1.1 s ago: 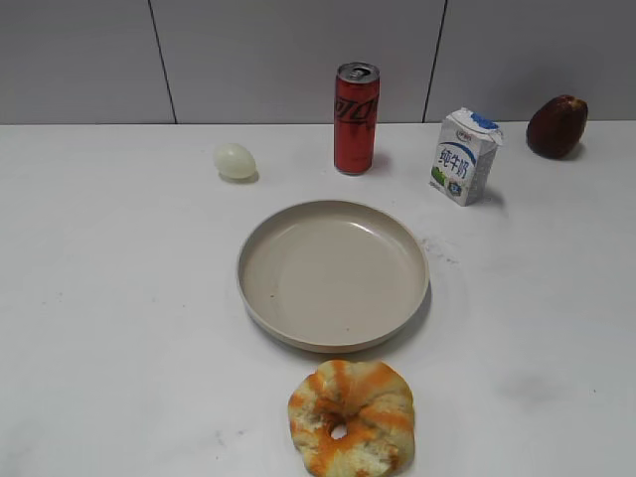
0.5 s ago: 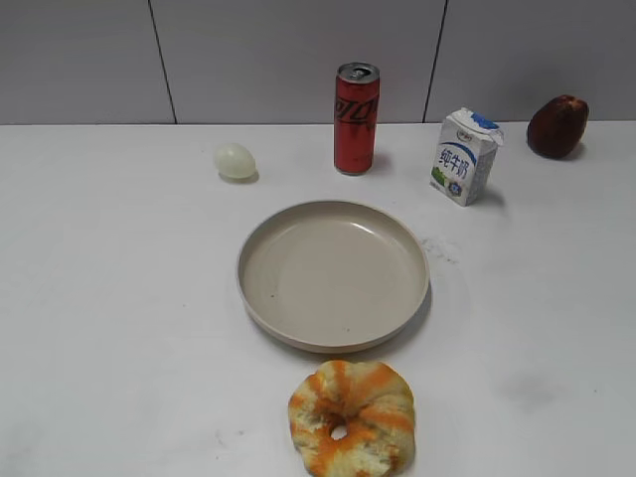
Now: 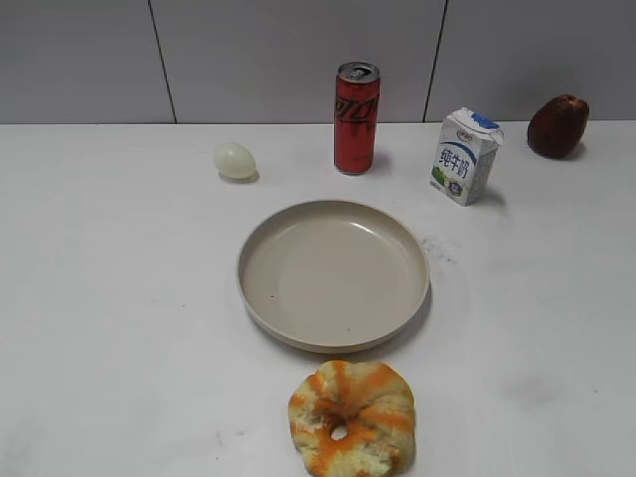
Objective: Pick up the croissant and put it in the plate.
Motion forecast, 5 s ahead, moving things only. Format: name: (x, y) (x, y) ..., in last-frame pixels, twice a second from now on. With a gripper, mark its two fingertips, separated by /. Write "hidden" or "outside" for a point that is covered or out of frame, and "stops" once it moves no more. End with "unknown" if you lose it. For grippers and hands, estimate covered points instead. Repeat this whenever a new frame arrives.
orange-striped ring croissant: (352, 418) (352, 418) (352, 418) (352, 418) (356, 405) (359, 361) (330, 226) (326, 271) (321, 273) (316, 274) (314, 274)
robot's right gripper: outside (542, 316)/(600, 304) (380, 430)/(431, 395) (346, 439)/(399, 412) (374, 429)/(392, 419) (377, 353)/(392, 342) (344, 229)/(355, 219) (336, 273)/(368, 240) (416, 143)/(466, 122) (551, 101)/(606, 90) outside

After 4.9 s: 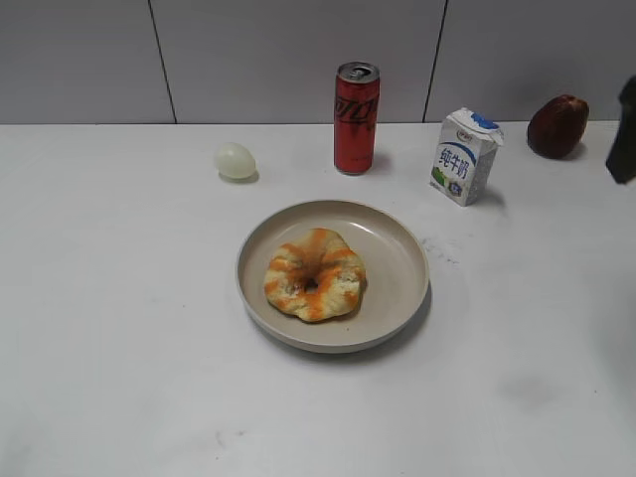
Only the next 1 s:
robot's right gripper: (634, 167)/outside outside outside

